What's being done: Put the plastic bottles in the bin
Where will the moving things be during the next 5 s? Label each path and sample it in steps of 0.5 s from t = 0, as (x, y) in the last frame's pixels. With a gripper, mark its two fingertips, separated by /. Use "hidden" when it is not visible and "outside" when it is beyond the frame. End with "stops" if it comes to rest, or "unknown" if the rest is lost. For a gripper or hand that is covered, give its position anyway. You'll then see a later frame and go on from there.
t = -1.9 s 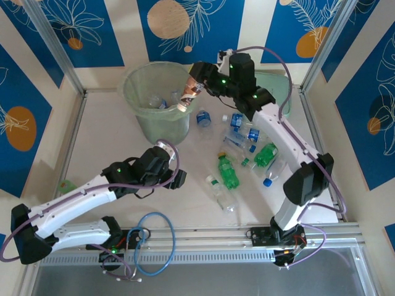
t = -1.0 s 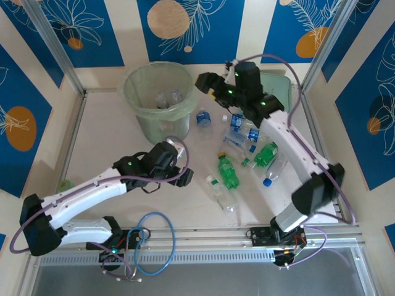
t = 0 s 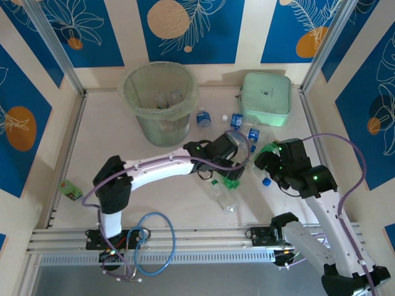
green soda bottle: (228, 171) (228, 171) (226, 171) (227, 168) (227, 165) (195, 121) (164, 85) (146, 89) (156, 104) (160, 107) (160, 107)
robot's left gripper: (218, 158)/(237, 170) (217, 165)/(236, 176) (216, 164)/(234, 172) (218, 166)/(232, 172) (222, 158)/(237, 164) (217, 127)/(233, 134) (147, 71)/(166, 70) (131, 76)/(153, 73) (142, 86)/(165, 86) (179, 153)/(194, 168) (193, 179)/(204, 198)
robot's right gripper: (261, 162)/(277, 174) (266, 166)/(282, 180) (269, 167)/(284, 181) (269, 167)/(284, 181) (270, 167)/(284, 181) (269, 166)/(283, 179) (264, 166)/(277, 179) (260, 165)/(274, 178) (255, 164)/(270, 176) (257, 162)/(271, 174) (258, 162)/(272, 175)

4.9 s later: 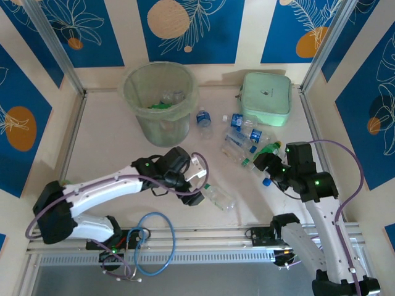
clear bottle with green neck band: (218, 196) (218, 196) (218, 196) (218, 196) (219, 197) (222, 187) (199, 126) (209, 149) (219, 159) (222, 161) (223, 161)
robot's left gripper: (190, 178)/(201, 197) (209, 184)/(214, 206) (216, 187)/(218, 209) (220, 186)/(222, 206) (220, 189)/(222, 203) (223, 175)/(226, 190) (200, 99)/(213, 112) (157, 64)/(174, 70) (170, 133)/(189, 143) (161, 142)/(182, 148) (159, 146)/(181, 151)
robot's right gripper: (258, 162)/(272, 175) (261, 164)/(276, 177) (265, 164)/(278, 179) (266, 165)/(279, 180) (267, 165)/(280, 181) (268, 164)/(280, 180) (267, 163)/(279, 178) (265, 164)/(277, 179) (235, 172)/(254, 179) (221, 165)/(241, 166) (217, 165)/(234, 164)

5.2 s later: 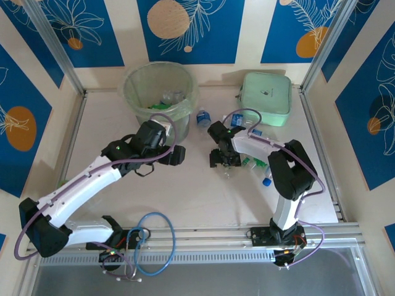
clear bottle with green neck band: (223, 161) (222, 156) (209, 122) (188, 86) (176, 82) (164, 98) (157, 104) stops
robot's left gripper: (159, 147)/(180, 152) (158, 147)/(179, 151) (153, 155)/(174, 159) (151, 160)/(172, 164) (153, 160)/(173, 164) (153, 160)/(173, 165) (173, 154)/(193, 165) (210, 156)/(227, 172) (250, 170)/(262, 187) (261, 172)/(272, 185) (261, 174)/(270, 186)
robot's right gripper: (217, 165)/(233, 164) (217, 163)/(230, 162) (208, 126)/(221, 126) (183, 89)/(195, 90) (171, 76)/(185, 80) (169, 74)/(186, 79) (212, 104)/(230, 109) (272, 150)/(287, 164) (287, 160)/(297, 178) stops

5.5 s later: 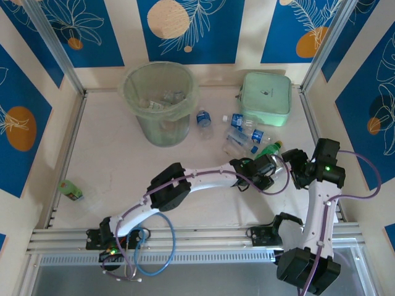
clear bottle with blue cap and red label: (275, 170) (260, 169) (246, 168) (225, 141) (202, 108) (179, 75) (162, 73) (147, 79) (144, 87) (141, 97) (140, 99)
robot's left gripper: (264, 176)/(269, 182) (257, 176)/(261, 180) (238, 175)/(242, 180) (213, 167)/(217, 172) (201, 148)/(206, 153) (170, 98)/(177, 100) (146, 84)/(153, 85) (140, 96)/(146, 96) (135, 94)/(152, 95) (172, 121)/(189, 130) (183, 147)/(199, 155)
robot's right gripper: (285, 159)/(294, 177) (288, 156)/(296, 173) (289, 155)/(298, 172) (289, 156)/(297, 174) (281, 160)/(291, 176) (275, 162)/(286, 178) (275, 162)/(285, 178) (274, 162)/(285, 178) (274, 162)/(285, 178) (267, 162)/(280, 177) (261, 153)/(276, 167)

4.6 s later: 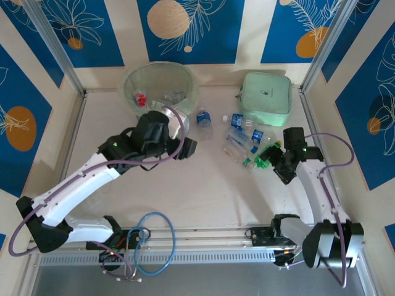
green soda bottle: (267, 155) (267, 155) (267, 155) (267, 154) (267, 154) (243, 144) (215, 157) (208, 155) (202, 145) (189, 120) (180, 106)
blue-label water bottle: (257, 136) (257, 136) (257, 136) (256, 135) (252, 134) (249, 134) stops
robot's left gripper: (178, 132)/(194, 142) (182, 149)/(198, 158) (180, 153)/(196, 161) (181, 153)/(198, 161) (182, 149)/(199, 157) (184, 131)/(202, 137) (191, 134)/(207, 136) (195, 137)/(206, 137) (197, 133)/(202, 132) (181, 111)/(186, 109) (137, 67)/(141, 62)
robot's right gripper: (265, 161)/(280, 176) (260, 152)/(275, 165) (258, 153)/(272, 165) (260, 159)/(272, 169) (259, 156)/(270, 163) (236, 155)/(250, 157) (211, 168)/(223, 165) (204, 168)/(216, 163) (202, 168)/(214, 163) (209, 166)/(226, 159) (215, 170)/(232, 163)

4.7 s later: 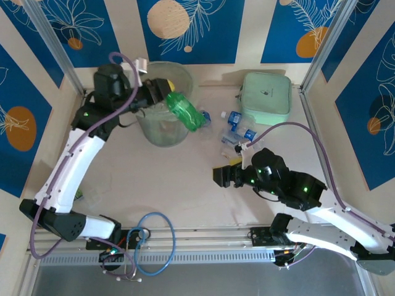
green soda bottle: (183, 110) (178, 104) (173, 99) (168, 94) stops
clear bottle with green neck band: (238, 156) (238, 156) (238, 156) (238, 156) (238, 156) (238, 156) (235, 158) (232, 161) stops
robot's left gripper: (168, 88)/(172, 86) (133, 65)/(136, 60) (136, 66)/(139, 61) (139, 68)/(148, 58) (151, 74)/(167, 72) (174, 141)/(187, 145) (172, 144)/(185, 146) stops
robot's right gripper: (214, 169)/(230, 162) (215, 170)/(232, 164) (215, 169)/(232, 163) (217, 167)/(235, 162) (250, 151)/(269, 160) (238, 147)/(257, 155) (233, 152)/(251, 159) (225, 157)/(244, 161) (225, 167)/(243, 169) (227, 171)/(240, 172) (227, 167)/(237, 168)

